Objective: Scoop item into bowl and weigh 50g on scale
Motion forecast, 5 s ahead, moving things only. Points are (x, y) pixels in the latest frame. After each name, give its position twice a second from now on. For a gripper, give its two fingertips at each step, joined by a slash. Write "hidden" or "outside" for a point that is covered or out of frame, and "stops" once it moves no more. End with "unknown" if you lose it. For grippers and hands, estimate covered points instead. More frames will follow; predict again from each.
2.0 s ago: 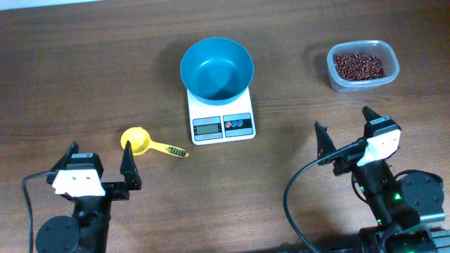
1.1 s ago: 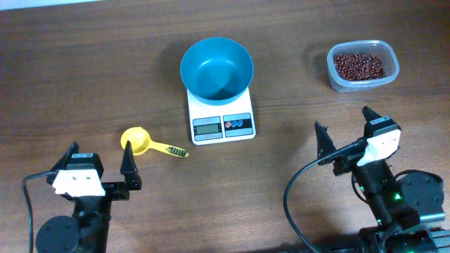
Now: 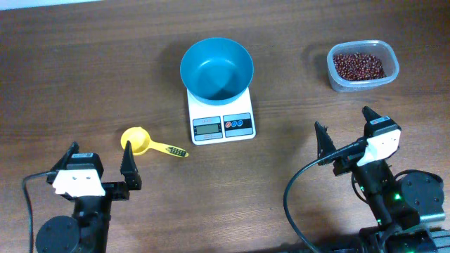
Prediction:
robot's left gripper: (78, 144)/(129, 142) (78, 144)/(129, 142) (78, 144)/(129, 142) (78, 144)/(129, 142) (78, 144)/(129, 142) (78, 144)/(129, 142) (78, 144)/(129, 142) (78, 130)/(133, 134) (78, 108)/(137, 123) (66, 130)/(114, 105) (96, 154)/(125, 121)

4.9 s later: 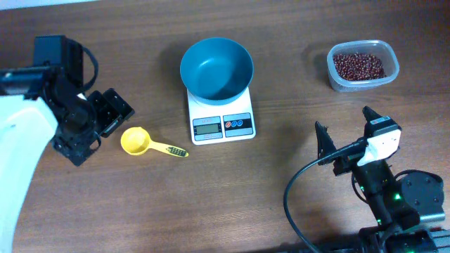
yellow measuring scoop: (149, 143) (149, 143) (149, 143) (168, 157) (193, 174) (192, 161) (255, 153) (243, 169) (252, 171) (250, 174) (249, 175)
robot's left gripper: (93, 150)/(128, 117) (119, 159)/(131, 140) (128, 162)/(138, 146) (135, 161)/(135, 161) (189, 186)/(189, 186) (172, 174)/(172, 174) (238, 161)/(238, 161) (229, 176)/(229, 176) (238, 181)/(238, 181) (235, 186)/(235, 186) (228, 188)/(233, 176)
robot's right gripper: (321, 121)/(366, 107) (321, 121)/(366, 107) (321, 121)/(366, 107) (321, 121)/(366, 107) (321, 121)/(366, 107) (285, 182)/(282, 173) (285, 174)/(285, 167) (274, 169)/(282, 165) (256, 172)/(264, 170) (257, 176)/(260, 175) (258, 177)/(258, 177)

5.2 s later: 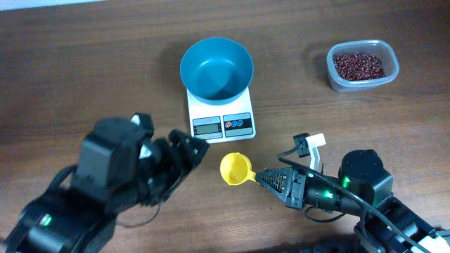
yellow measuring scoop: (249, 174) (262, 92) (304, 51) (333, 45) (340, 50) (340, 50) (343, 48) (347, 46) (347, 46) (358, 42) (369, 39)
robot's left gripper: (196, 159)/(212, 136) (141, 166)/(180, 144) (171, 135)/(178, 136) (232, 123)/(232, 123) (228, 125)/(228, 125) (230, 120)/(230, 120) (172, 69)/(172, 69) (213, 119)/(213, 119) (232, 122)/(232, 122) (226, 130)/(226, 130) (100, 66)/(100, 66)
robot's right gripper: (258, 176)/(259, 176) (274, 108)/(274, 108) (259, 22)/(259, 22) (350, 57)/(350, 57) (351, 54)/(351, 54) (351, 53)/(351, 53) (354, 54)/(355, 54) (354, 46)/(354, 46) (354, 46)/(354, 47) (354, 47)/(354, 47) (358, 57)/(358, 57)

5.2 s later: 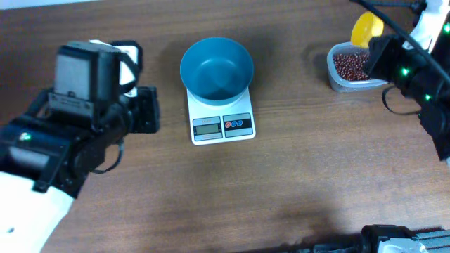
yellow measuring scoop: (373, 38) (373, 32) (372, 26) (375, 25) (380, 28) (382, 30) (382, 30) (379, 34) (345, 44) (324, 50) (326, 50)
robot's left gripper: (137, 96)/(137, 96) (232, 127)/(232, 127) (229, 121)/(229, 121) (227, 122)/(227, 122) (198, 93)/(198, 93) (232, 128)/(232, 128) (227, 117)/(227, 117) (208, 109)/(208, 109) (78, 46)/(80, 45) (83, 94)/(132, 93) (132, 96)/(169, 133)
robot's right gripper: (374, 44)/(375, 44) (376, 21)/(376, 21) (376, 21)/(376, 21) (376, 21)/(376, 21) (377, 28)/(377, 29) (385, 29)/(385, 29) (385, 29)/(385, 29) (385, 29)/(385, 29) (333, 49)/(333, 49) stops

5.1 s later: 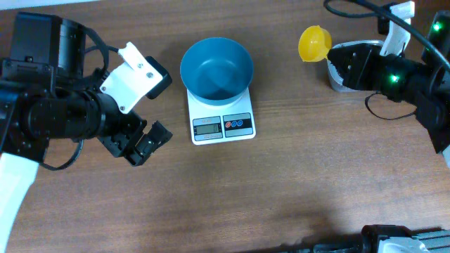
yellow measuring scoop: (326, 51) (353, 50) (380, 50) (396, 50) hidden (365, 68) (365, 69) (369, 70) (375, 72) stops
robot's right gripper: (334, 52)/(334, 52) (341, 62)/(341, 63) (402, 61)/(402, 61) (395, 57)/(395, 57) (390, 50)/(390, 50) (368, 64)/(368, 64) (367, 66)/(368, 67) (372, 73)/(372, 74) (385, 75)/(385, 75) (386, 74)/(386, 74) (390, 70)/(390, 70)

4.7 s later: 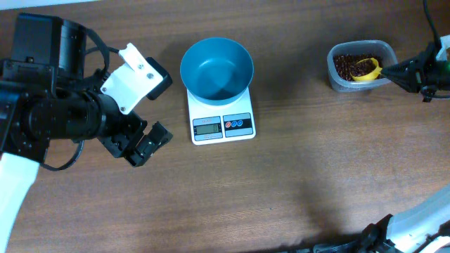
yellow measuring scoop: (375, 70) (379, 69) (385, 63) (349, 56) (314, 50) (267, 41) (243, 37) (242, 38) (243, 40) (242, 43) (240, 45)
robot's right gripper: (385, 70)/(385, 71) (389, 69)/(389, 69) (397, 63)/(397, 64) (398, 53)/(398, 53) (337, 46)/(337, 46) (278, 38)/(278, 38) (253, 37)/(253, 37) (254, 36)/(254, 36) (254, 36)/(254, 36) (255, 41)/(255, 41) (247, 45)/(247, 45)

